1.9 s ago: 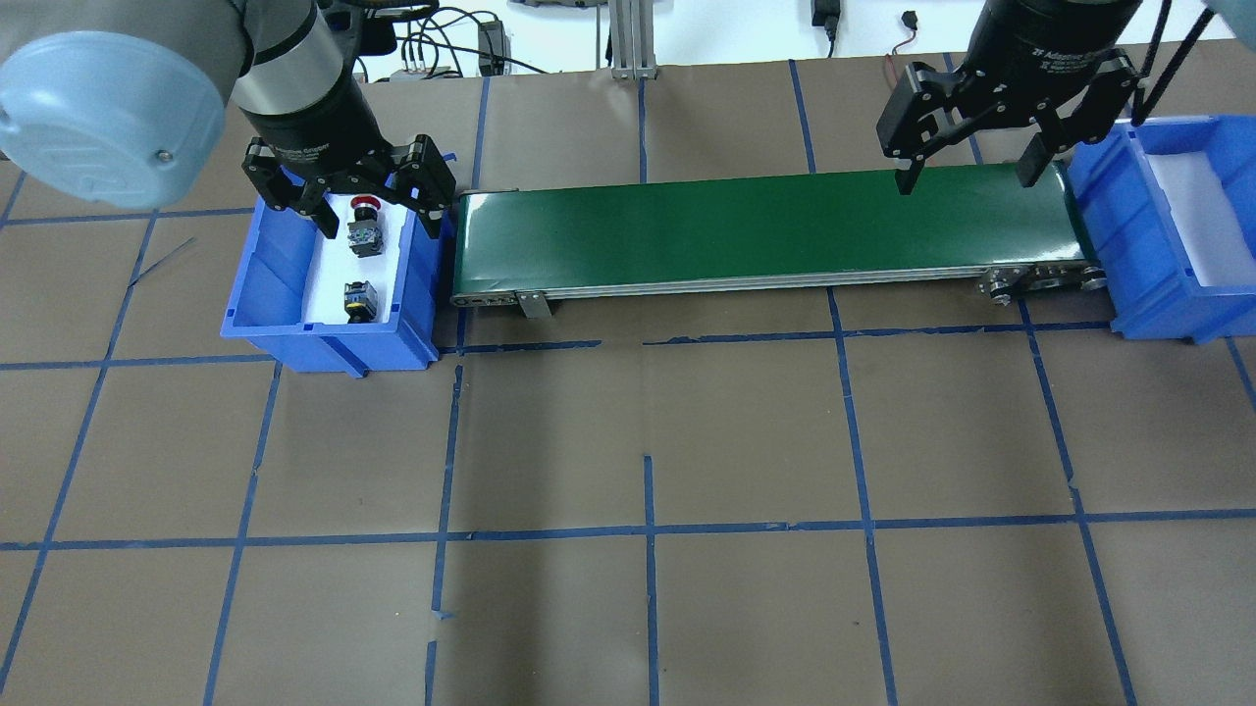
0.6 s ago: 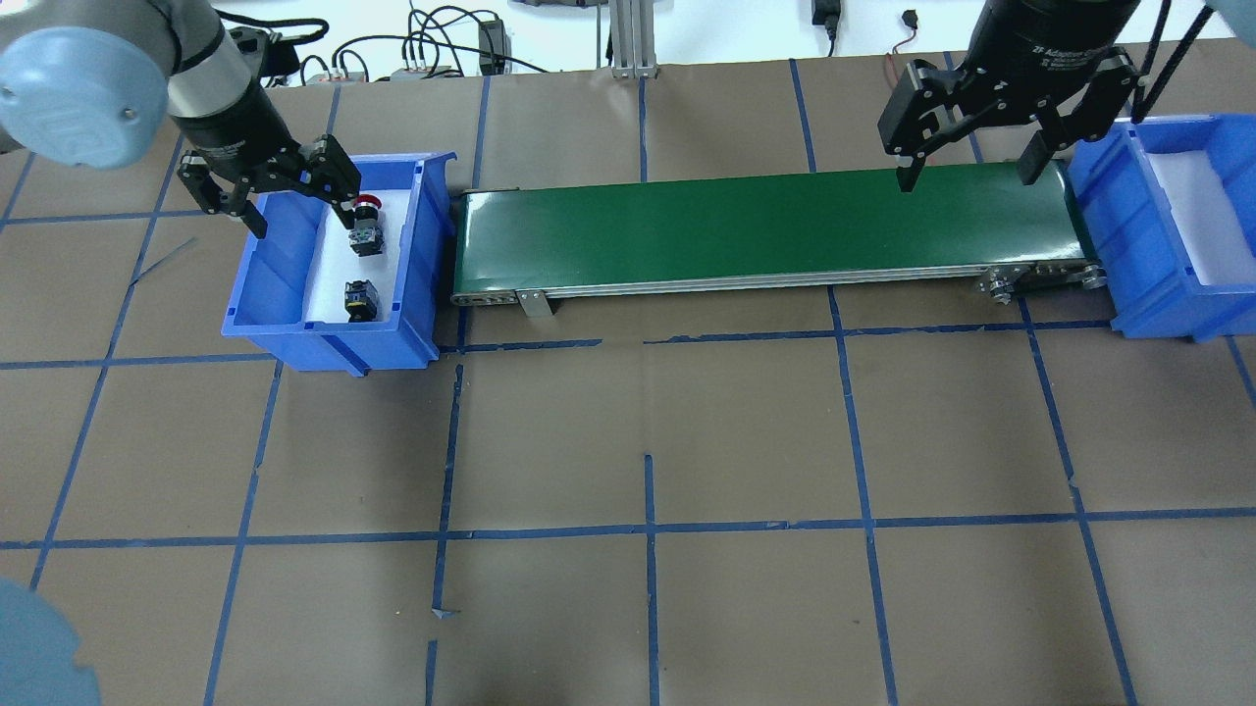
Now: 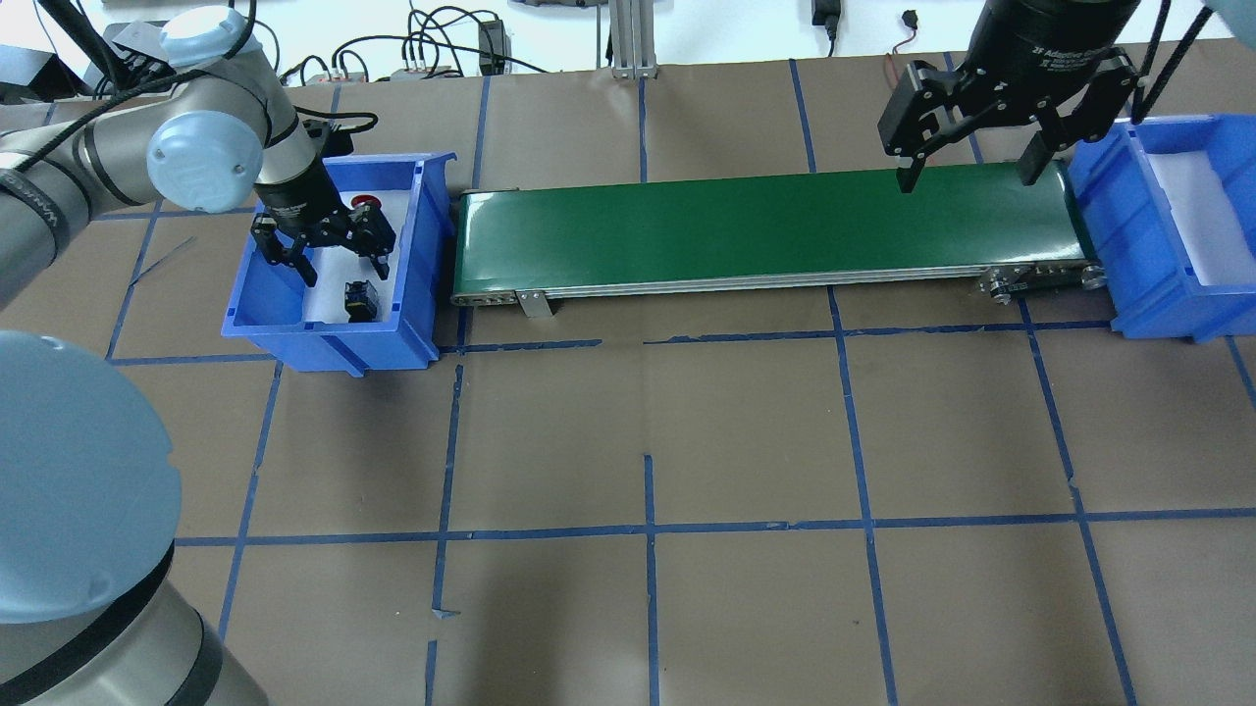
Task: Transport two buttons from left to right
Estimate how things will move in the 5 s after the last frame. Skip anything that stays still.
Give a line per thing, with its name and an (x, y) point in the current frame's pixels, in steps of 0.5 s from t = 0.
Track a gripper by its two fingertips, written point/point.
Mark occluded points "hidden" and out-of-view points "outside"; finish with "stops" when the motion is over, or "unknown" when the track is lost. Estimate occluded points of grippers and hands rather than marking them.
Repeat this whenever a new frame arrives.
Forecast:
yellow push button: (359, 304) (359, 304) (351, 299) (319, 258) (396, 237) (472, 240) (514, 245) (520, 249) (530, 248) (539, 247) (547, 247)
robot's left gripper: (317, 282)/(383, 275) (334, 298)/(391, 292) (344, 284)/(368, 282) (312, 233)/(339, 231) (418, 197)/(445, 195) (494, 212)/(518, 211) (502, 219)/(528, 217) (439, 180)/(513, 174) (312, 174)/(384, 168) (314, 225)/(379, 219) (323, 243)/(386, 238)

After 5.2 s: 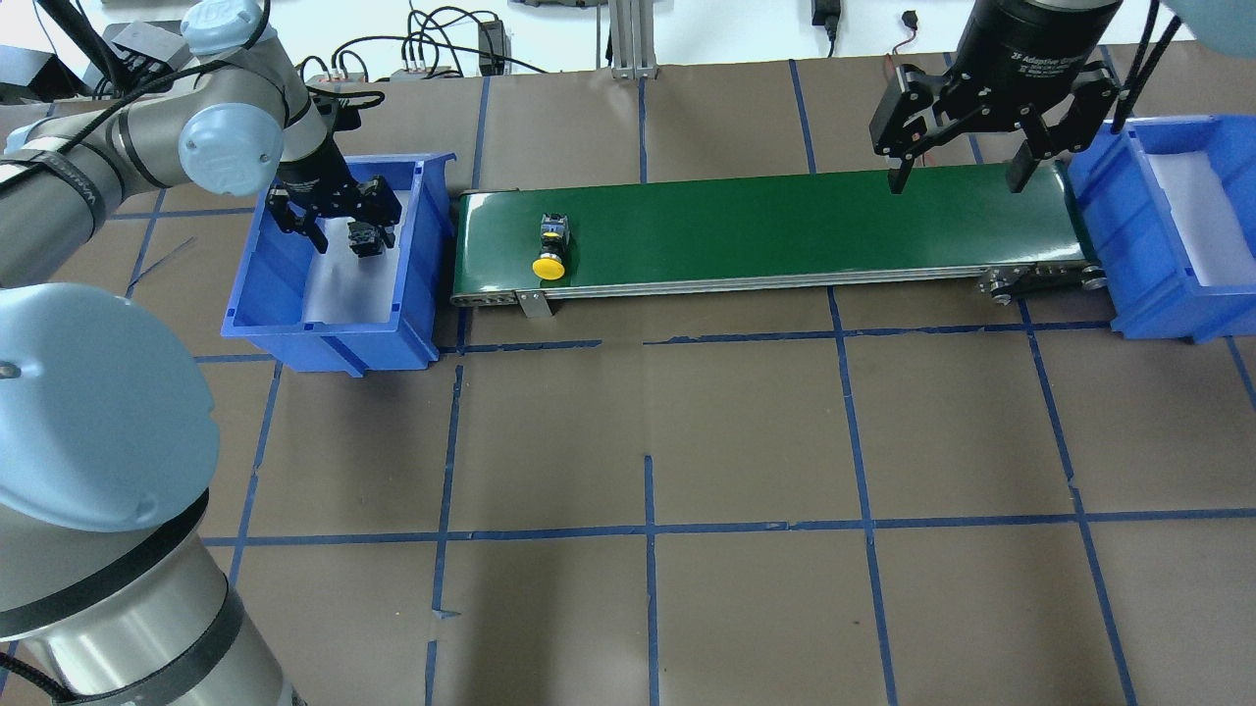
yellow push button: (552, 247) (561, 247) (570, 245) (579, 245) (588, 245) (597, 245) (606, 243) (615, 243) (624, 243) (634, 243) (644, 242)
red push button: (365, 225) (360, 220) (337, 190) (356, 190) (420, 199) (496, 216) (478, 223) (483, 227) (492, 229) (502, 229) (512, 228)
robot's left gripper: (328, 248)/(390, 242) (347, 248)/(379, 245) (319, 211)/(349, 209) (336, 210)/(371, 209) (402, 221)/(436, 220) (483, 236)/(514, 236) (463, 242)/(493, 242) (470, 252)/(499, 252) (450, 233)/(509, 235) (422, 209)/(506, 213) (405, 237)/(496, 245)

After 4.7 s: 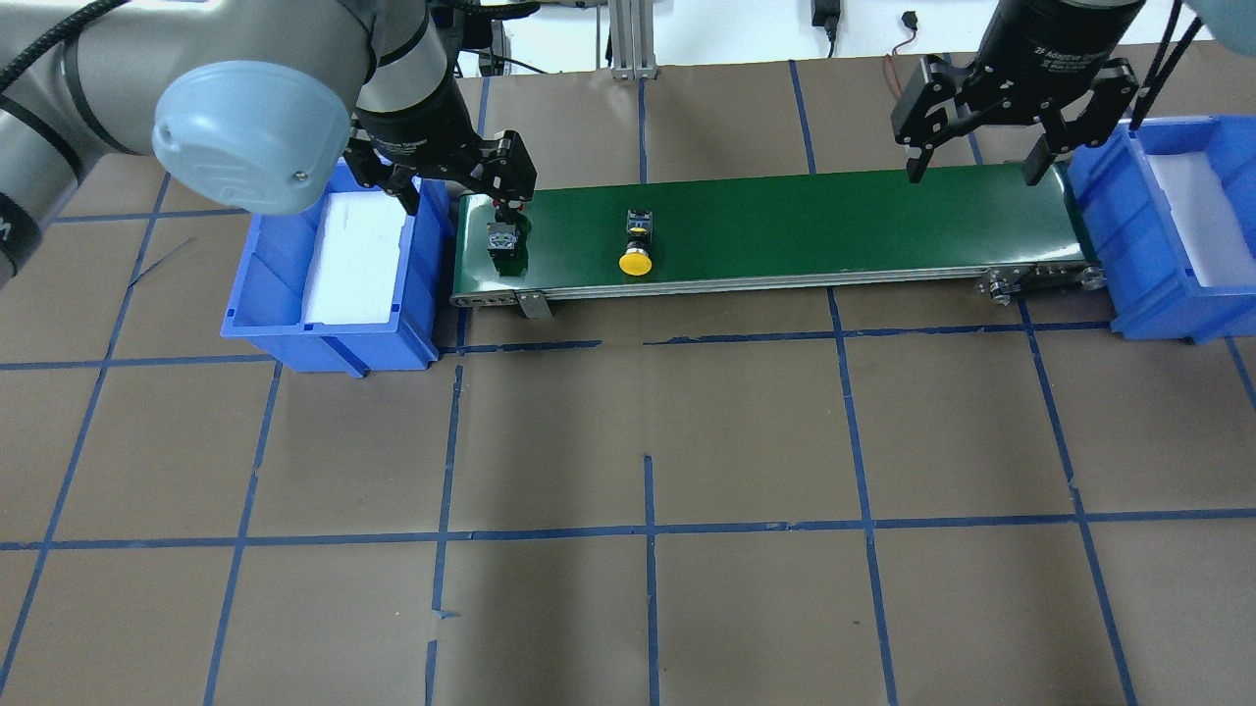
yellow push button: (638, 243) (648, 241) (658, 241) (669, 240) (679, 239) (688, 239) (698, 239) (710, 238) (720, 237) (731, 237) (741, 237)
red push button: (506, 229) (516, 227) (525, 225) (534, 225) (544, 225) (554, 224) (564, 224) (575, 224) (585, 224) (595, 222) (605, 222)
robot's left gripper: (420, 209)/(509, 216) (386, 245)/(478, 251) (335, 237)/(429, 237) (325, 234)/(420, 234) (325, 238)/(420, 238) stops
robot's right gripper: (915, 175)/(1021, 178) (916, 176)/(1022, 180) (916, 176)/(1022, 180) (915, 177)/(1022, 181) (915, 179)/(1021, 183) (916, 180)/(1022, 184) (916, 181)/(1022, 184) (919, 181)/(1025, 185) (887, 185)/(986, 193) (850, 181)/(937, 191) (804, 186)/(881, 195)

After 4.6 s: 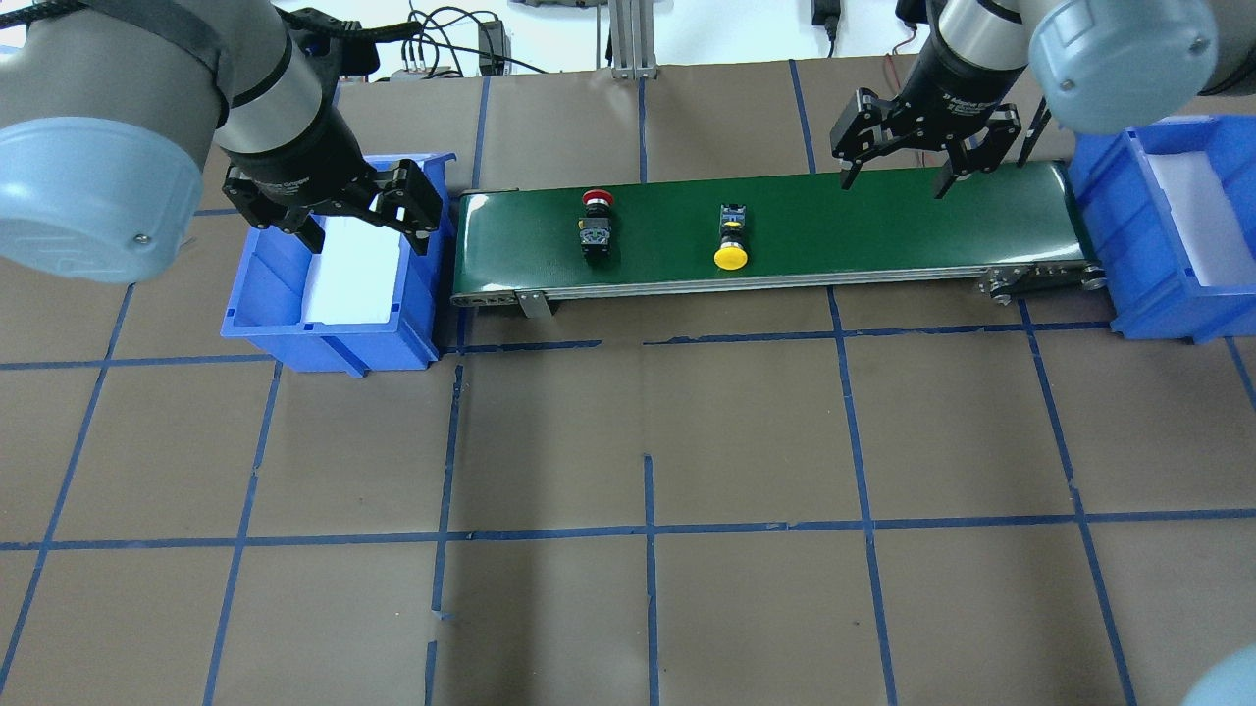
yellow push button: (732, 237) (742, 237) (751, 236) (761, 235) (772, 234) (796, 218) (875, 177) (1088, 170) (1220, 182) (1237, 202) (1246, 223)
red push button: (597, 222) (606, 222) (615, 222) (624, 222) (635, 220) (644, 220) (653, 220) (664, 218) (673, 218) (684, 218) (695, 216)
robot's right gripper: (846, 182)/(931, 192) (800, 188)/(877, 197) (781, 189)/(853, 198) (756, 208)/(821, 216) (746, 225)/(800, 232) (772, 222)/(796, 225) (849, 176)/(876, 178) (1071, 168)/(1098, 167) (1196, 179)/(1223, 176) (1213, 197)/(1239, 193) (1231, 216)/outside

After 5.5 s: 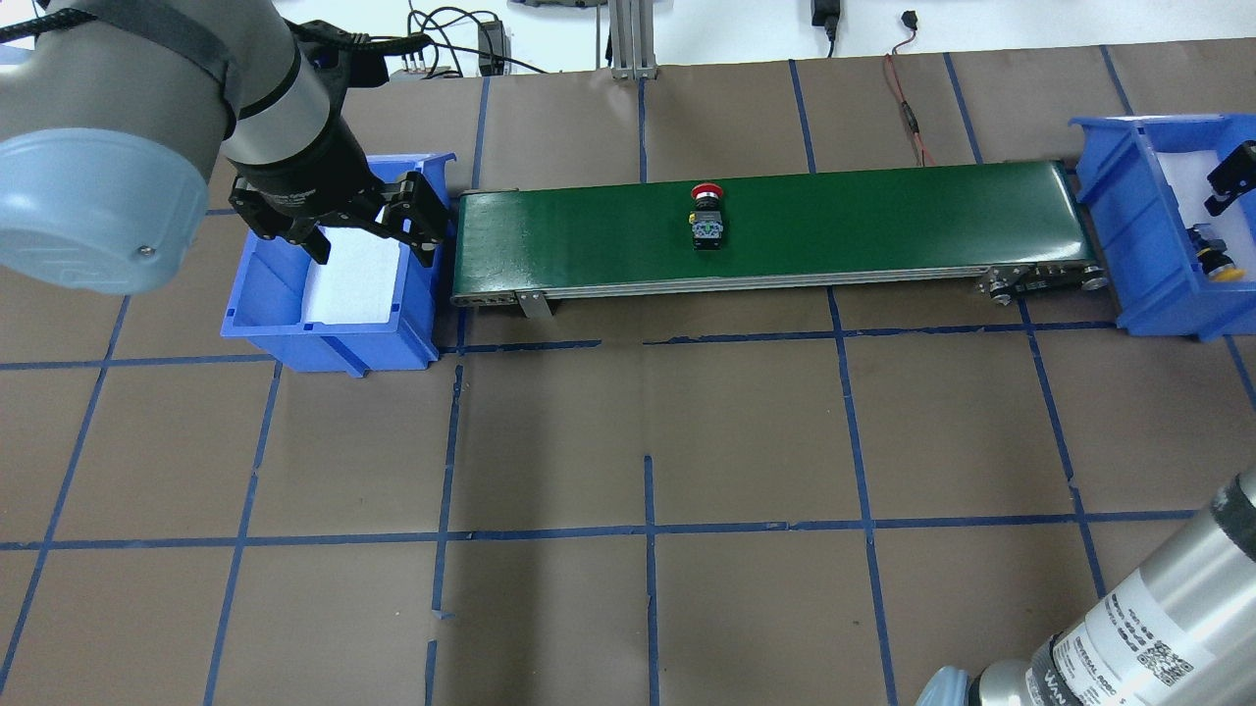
red push button: (706, 216) (715, 216) (727, 214) (738, 214) (748, 214) (759, 213) (771, 212) (782, 212) (793, 210) (805, 210) (823, 206)
robot's left gripper: (333, 256)/(428, 258) (333, 257)/(428, 259) (333, 258)/(428, 260) (331, 260)/(426, 260) (328, 242)/(423, 242) (335, 225)/(430, 225) stops
robot's right gripper: (1217, 213)/outside (1205, 174)/outside (1087, 150)/(1158, 135) (933, 156)/(1002, 140) (873, 184)/(941, 177) (829, 200)/(898, 195) (818, 206)/(888, 203) (796, 204)/(865, 201) (785, 209)/(854, 211) (787, 222)/(849, 222) (801, 218)/(838, 218)

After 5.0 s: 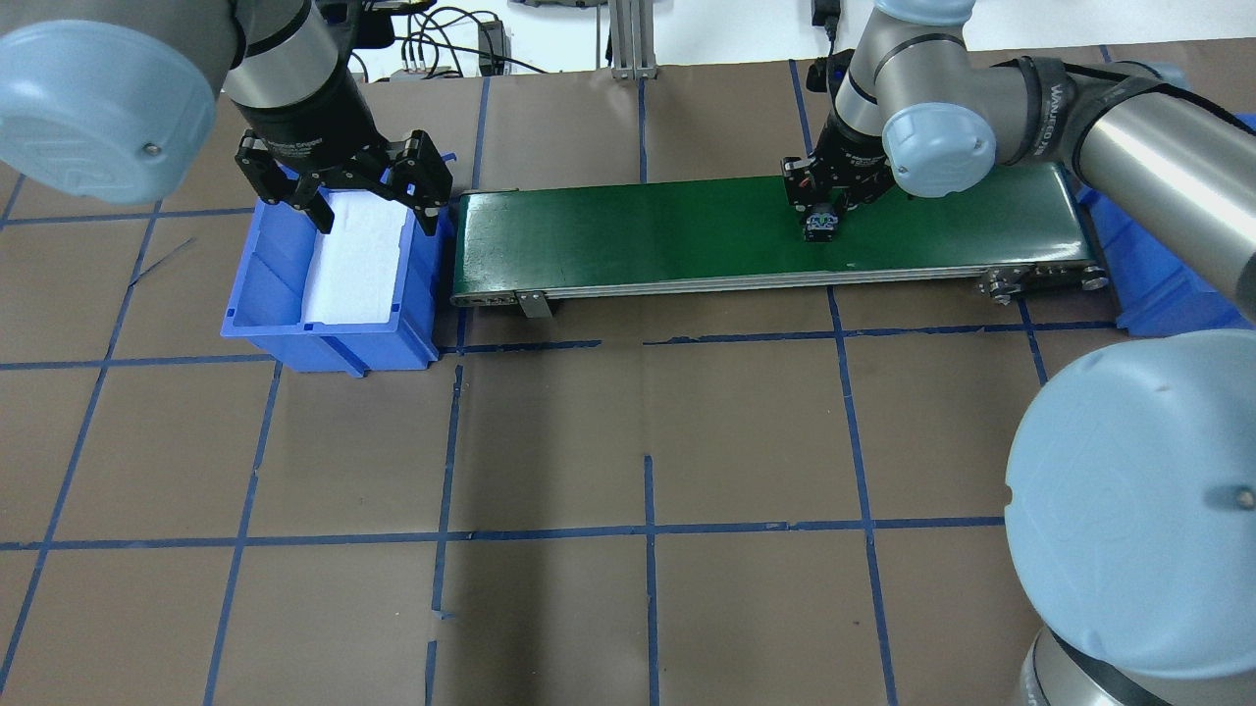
red push button: (820, 208) (866, 172) (1033, 145) (1214, 119) (1250, 148) (1246, 175) (1226, 176) (1197, 188) stops
robot's right gripper: (799, 218)/(839, 218) (847, 184)/(878, 181) (998, 117)/(1034, 111) (1197, 125)/(1234, 117) outside (1244, 190)/outside (1219, 190)/(1248, 184) (1202, 184)/outside (1188, 153)/outside (1034, 109)/(1127, 105) (828, 135)/(931, 131)

